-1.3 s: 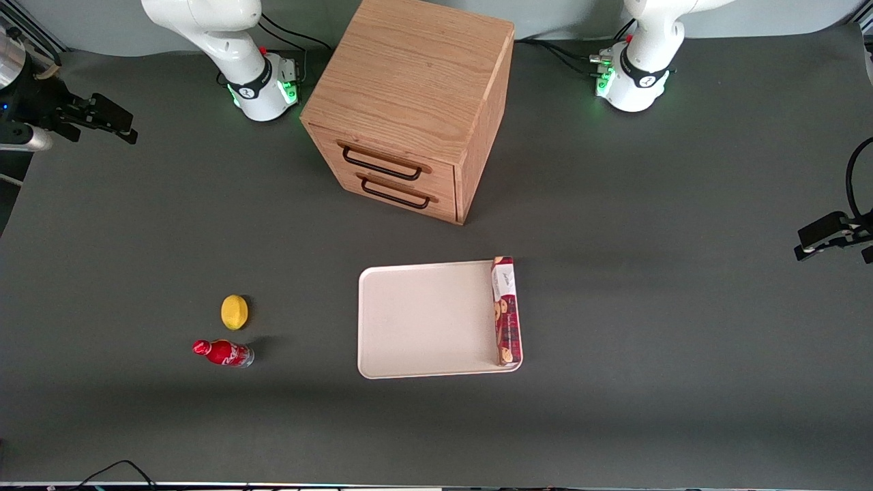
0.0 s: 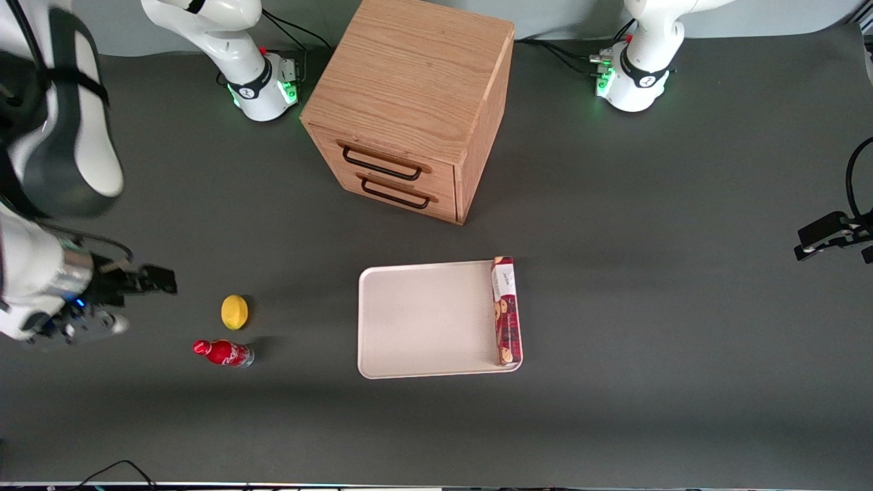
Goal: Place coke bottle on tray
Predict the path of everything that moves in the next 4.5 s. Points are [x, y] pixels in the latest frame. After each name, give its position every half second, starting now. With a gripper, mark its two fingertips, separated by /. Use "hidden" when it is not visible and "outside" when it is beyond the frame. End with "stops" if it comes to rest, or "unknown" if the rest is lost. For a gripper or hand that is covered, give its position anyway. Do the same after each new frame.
red coke bottle: [225, 353] [225, 353] [225, 353] [228, 347] [220, 304] [298, 313] [366, 323] [374, 329] stops
gripper: [126, 300]/[174, 289] [174, 354]/[216, 343] [197, 350]/[227, 344] [207, 347]/[221, 343] [182, 289]/[198, 285] [275, 267]/[291, 268] [347, 312]/[361, 316] [357, 320]/[375, 324] [290, 281]/[338, 290] [102, 129]/[162, 136]

